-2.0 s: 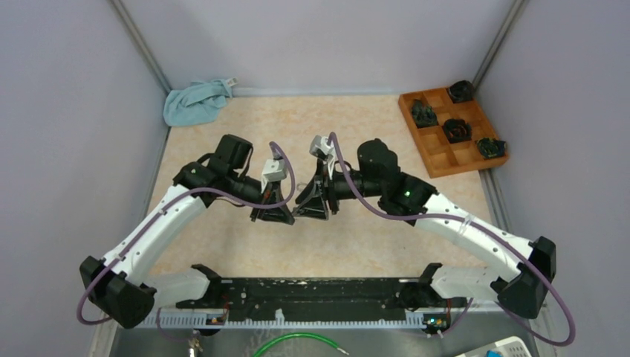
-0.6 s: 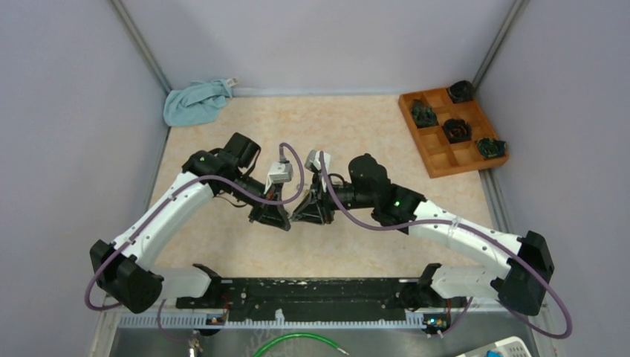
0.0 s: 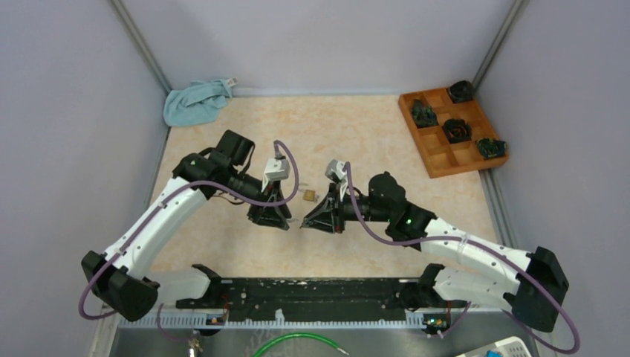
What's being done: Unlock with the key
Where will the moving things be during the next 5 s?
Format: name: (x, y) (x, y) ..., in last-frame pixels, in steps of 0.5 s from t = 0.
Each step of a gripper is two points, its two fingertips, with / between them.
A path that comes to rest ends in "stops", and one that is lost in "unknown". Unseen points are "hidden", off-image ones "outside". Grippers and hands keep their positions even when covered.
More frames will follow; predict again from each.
small silver key: (294, 220) (298, 217) (298, 213) (298, 213) (298, 214) (297, 216) (296, 215) (294, 217) (292, 218) (296, 216) (329, 201)
robot's left gripper: (291, 217)/(289, 227) (297, 219)/(296, 224) (298, 217)/(298, 218) (298, 215)/(297, 220) (297, 213)/(295, 222) (297, 213)/(297, 213) (293, 215)/(293, 215) (289, 216)/(289, 216) (288, 216)/(288, 216) (288, 215)/(288, 215) (289, 181)/(290, 210)
robot's right gripper: (303, 221)/(303, 218) (301, 209)/(302, 207) (298, 206)/(299, 204) (298, 207)/(299, 204) (300, 207)/(301, 205) (299, 208)/(300, 205) (309, 196)/(315, 183) (295, 211)/(297, 204) (291, 216)/(292, 214) (292, 215)/(292, 215) (322, 194)/(322, 194)

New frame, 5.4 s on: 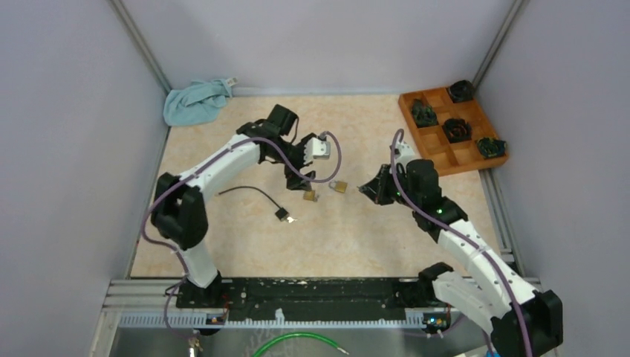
small silver key: (358, 187) (368, 195) (376, 201) (373, 200) (364, 185) (370, 186) (376, 187) (380, 188) stops
robot's left gripper: (312, 165)/(311, 189) (345, 167)/(337, 189) (345, 182)/(336, 199) (341, 189)/(340, 191) (324, 165)/(324, 165) (332, 172)/(321, 192) (353, 164)/(338, 183) (352, 184)/(334, 198) (344, 192)/(329, 204) (343, 164)/(329, 182) (341, 174)/(330, 184)
robot's right gripper: (362, 188)/(362, 188) (377, 196)/(377, 196) (379, 200)/(379, 200) (377, 200)/(378, 200) (367, 185)/(367, 185) (374, 182)/(374, 182) (380, 187)/(380, 187) (384, 188)/(385, 188) stops

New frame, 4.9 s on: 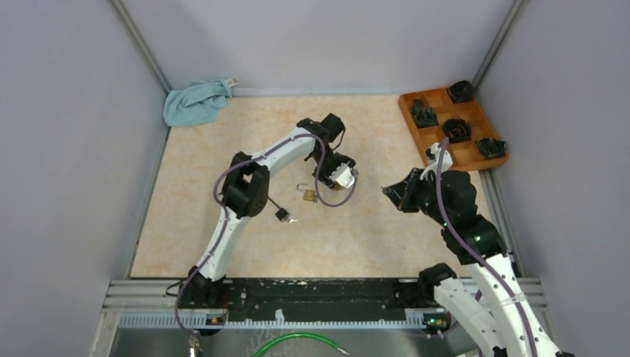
brass padlock: (337, 184) (334, 197) (330, 217) (327, 224) (325, 223) (322, 222) (320, 222) hidden hidden hidden hidden
robot's left gripper: (342, 172)/(330, 185) (335, 191)/(327, 198) (326, 216)/(320, 222) (325, 217)/(324, 229) (314, 224)/(314, 235) (316, 208)/(318, 227) (311, 209)/(320, 230) (292, 185)/(308, 204) (310, 213)/(322, 231) (317, 216)/(327, 233) (316, 214)/(325, 233)

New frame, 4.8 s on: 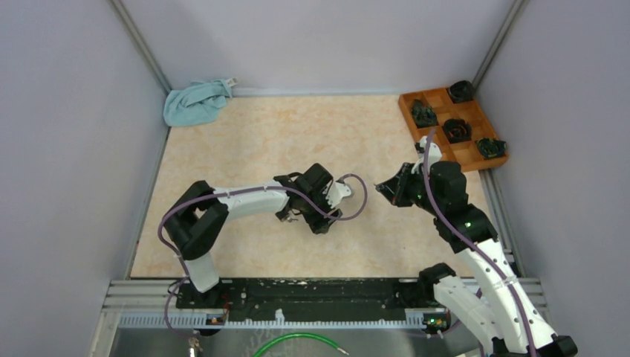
small silver key: (377, 185) (377, 185) (370, 185) (353, 178) (330, 169) (323, 178) (319, 181) (315, 183) (313, 183) stops
robot's left gripper: (318, 216)/(326, 232) (316, 215)/(323, 229) (311, 218)/(314, 227) (296, 176)/(298, 188) (289, 172)/(291, 183) (298, 170)/(300, 181) stops
robot's right gripper: (379, 185)/(379, 185) (379, 185)/(380, 185) (376, 186)/(377, 186) (359, 177)/(359, 177) (330, 168)/(330, 168) (327, 177)/(328, 177) (323, 186)/(324, 185) (317, 183)/(317, 182) (315, 182)/(316, 182) (311, 182)/(312, 181) (310, 181)/(311, 180)

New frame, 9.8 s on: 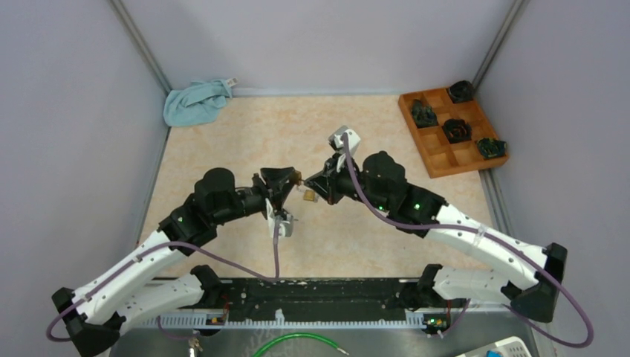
small silver key: (304, 181) (329, 180) (352, 179) (353, 178) (354, 177) (353, 177) (353, 177) (343, 179) (315, 187) (312, 184) (309, 183)
brass padlock: (295, 178) (300, 192) (304, 206) (302, 214) (301, 220) (302, 221) (303, 219) (303, 205) (297, 178) stops
robot's left gripper: (294, 171)/(294, 182) (302, 183)/(302, 196) (306, 199)/(304, 212) (308, 210)/(304, 223) (305, 211)/(302, 223) (306, 213)/(303, 223) (307, 213)/(304, 222) (307, 188)/(305, 198) (297, 169)/(297, 180) stops
robot's right gripper: (306, 179)/(306, 179) (350, 180)/(351, 179) (354, 179)/(354, 179) (355, 178)/(355, 178) (355, 177)/(355, 176) (355, 176)/(355, 176) (355, 176)/(355, 176) (346, 179)/(347, 178) (317, 186)/(317, 186) (313, 184)/(313, 183) (311, 183)/(311, 182)

